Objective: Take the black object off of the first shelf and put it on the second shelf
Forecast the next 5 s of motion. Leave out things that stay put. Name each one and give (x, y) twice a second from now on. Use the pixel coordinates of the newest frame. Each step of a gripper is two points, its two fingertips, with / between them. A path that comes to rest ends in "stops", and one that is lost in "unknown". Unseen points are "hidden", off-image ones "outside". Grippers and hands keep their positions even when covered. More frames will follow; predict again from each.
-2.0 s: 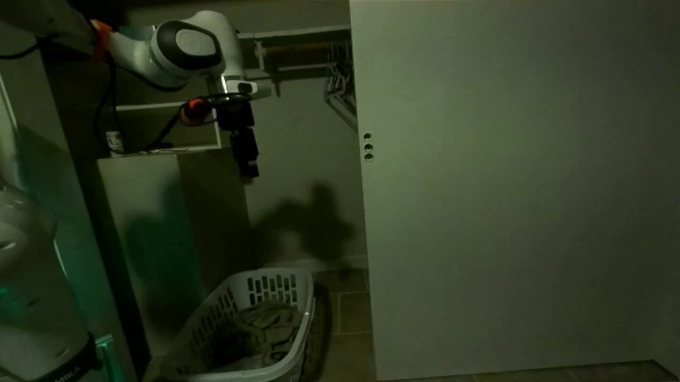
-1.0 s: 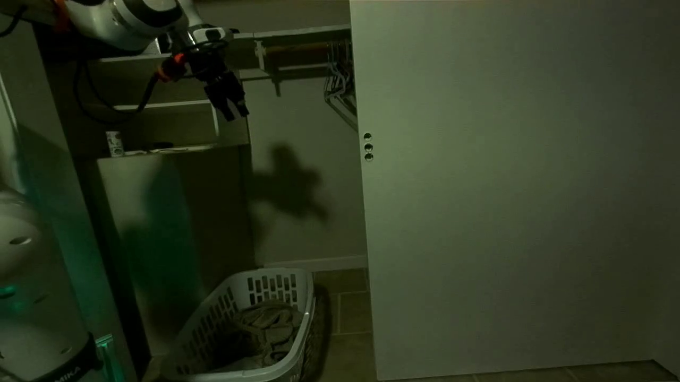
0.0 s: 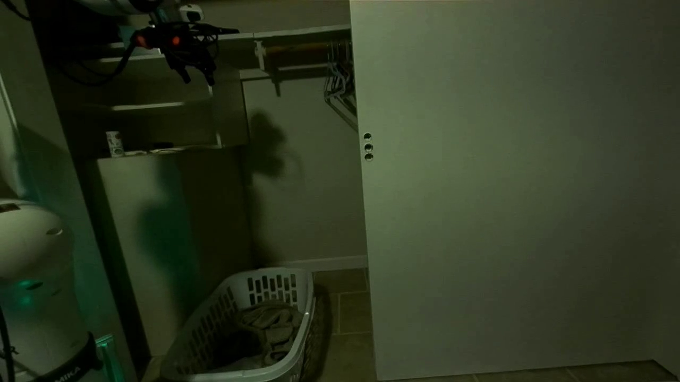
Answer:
gripper: (212, 85)/(190, 82) (212, 84)/(190, 82) (210, 60)/(187, 56) (192, 46)/(167, 37) (179, 45)/(153, 32) (178, 46)/(153, 33) (181, 51)/(156, 38) (182, 48)/(159, 36) (179, 46)/(159, 35) (181, 47)/(160, 36) (182, 51)/(162, 40)

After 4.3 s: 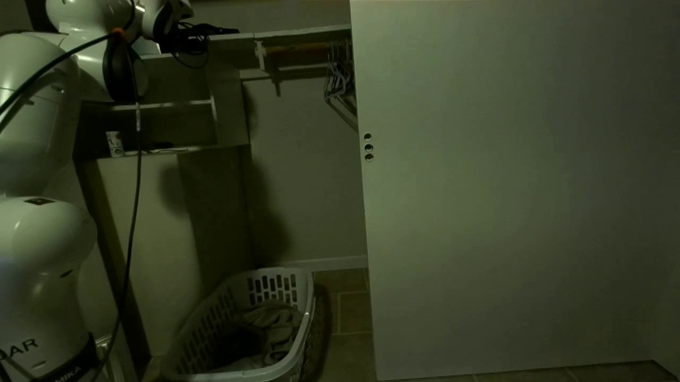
small black object: (194, 45) (194, 45) (194, 45) (194, 45) (194, 44) (193, 44) (191, 49) (186, 62) (185, 73) (194, 81) (197, 86)
gripper: (179, 46)/(162, 37) (183, 49)/(159, 37) (179, 50)/(165, 43) (173, 48)/(172, 48) (162, 44)/(162, 44) (158, 47)/(158, 47) (159, 57)/(159, 57) (164, 69)/(164, 69) (180, 80)/(180, 80) (193, 85)/(193, 85) (193, 92)/(193, 91)

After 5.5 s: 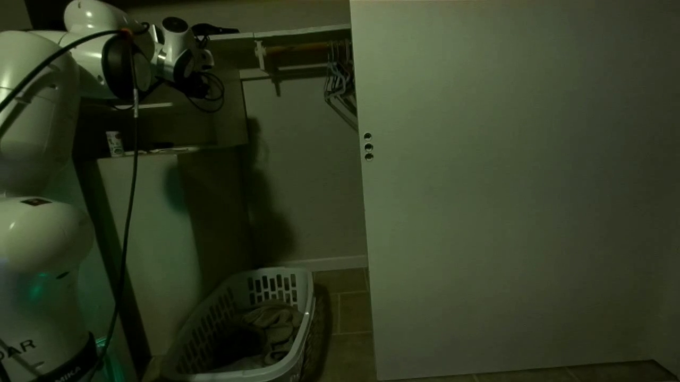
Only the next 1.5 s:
gripper: (197, 94)/(197, 94) (198, 97)/(198, 97) (200, 97)/(190, 91) (196, 91)/(177, 80)

